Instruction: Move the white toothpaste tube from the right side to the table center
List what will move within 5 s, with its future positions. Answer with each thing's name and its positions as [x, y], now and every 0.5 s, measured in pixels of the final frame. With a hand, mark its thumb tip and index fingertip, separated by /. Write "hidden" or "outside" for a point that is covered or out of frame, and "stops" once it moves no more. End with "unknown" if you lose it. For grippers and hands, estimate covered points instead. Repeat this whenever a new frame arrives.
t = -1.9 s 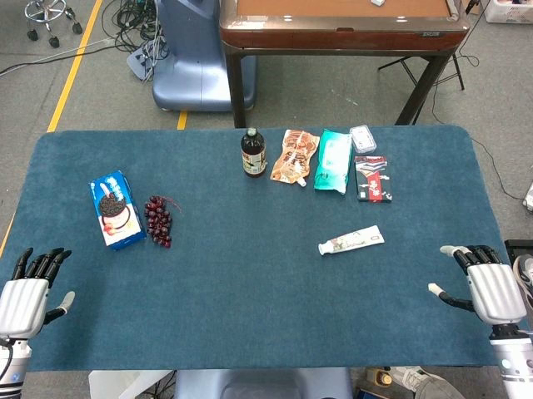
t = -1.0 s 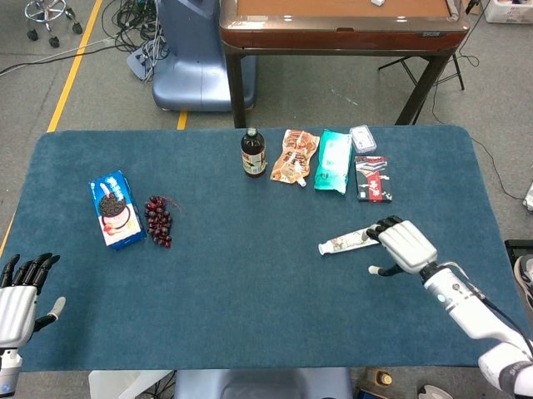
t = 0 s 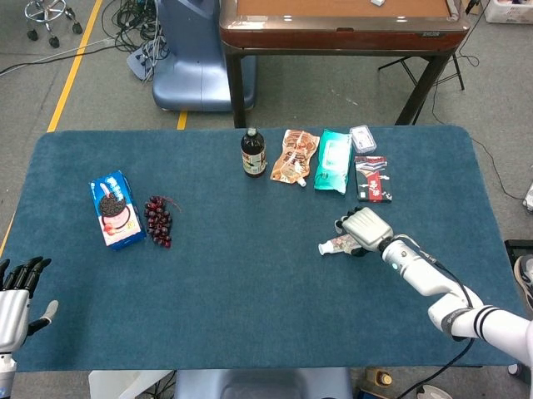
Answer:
white toothpaste tube: [353, 240] [353, 241] [355, 244] [356, 246] [356, 249] [354, 253] [348, 257] [332, 255] [311, 254] [285, 255] [271, 255]
left robot hand: [55, 302]/[50, 260] [52, 304]/[47, 262] [52, 304]/[46, 263] [51, 306]/[44, 264] [49, 307]/[42, 266] [48, 308]/[41, 267] [56, 302]/[51, 261] [93, 286]/[101, 246] [135, 278]/[158, 241] [174, 282]/[209, 249] [193, 286]/[231, 257]
right robot hand: [348, 252]/[338, 230] [346, 251]/[337, 233] [347, 254]/[340, 236] [348, 255]/[341, 238] [347, 257]/[341, 240] [346, 258]/[340, 242] [341, 263]/[335, 248] [328, 261]/[320, 247] [308, 260]/[299, 248] [284, 262]/[273, 250] [270, 262]/[259, 251]

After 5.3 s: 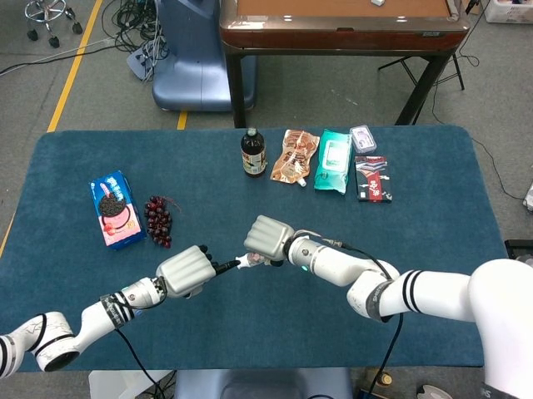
white toothpaste tube: [266, 256] [263, 258] [263, 259] [264, 259] [263, 261] [260, 264] [261, 265] [277, 258] [283, 254] [280, 253] [277, 252]
left robot hand: [201, 289]/[239, 262] [201, 292]/[238, 265] [198, 289]/[236, 263] [198, 288]/[235, 262] [197, 288]/[234, 262] [198, 288]/[231, 264] [196, 288]/[229, 263] [175, 284]/[209, 254] [161, 282]/[194, 249] [160, 282]/[192, 248] [148, 273]/[172, 235]
right robot hand: [266, 263]/[254, 252] [261, 264]/[252, 253] [261, 265]/[252, 254] [260, 265]/[252, 254] [258, 267]/[249, 255] [254, 270]/[245, 258] [251, 271]/[242, 257] [266, 262]/[258, 247] [272, 258]/[267, 242] [273, 257]/[269, 240] [297, 249]/[290, 221]

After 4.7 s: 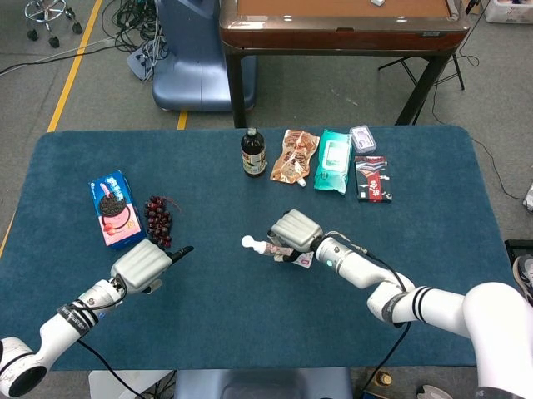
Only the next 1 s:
left robot hand: [161, 282]/[192, 248] [140, 267]/[158, 227] [100, 262]/[104, 219]
right robot hand: [275, 258]/[271, 239] [312, 243]/[303, 209] [378, 239]/[378, 199]

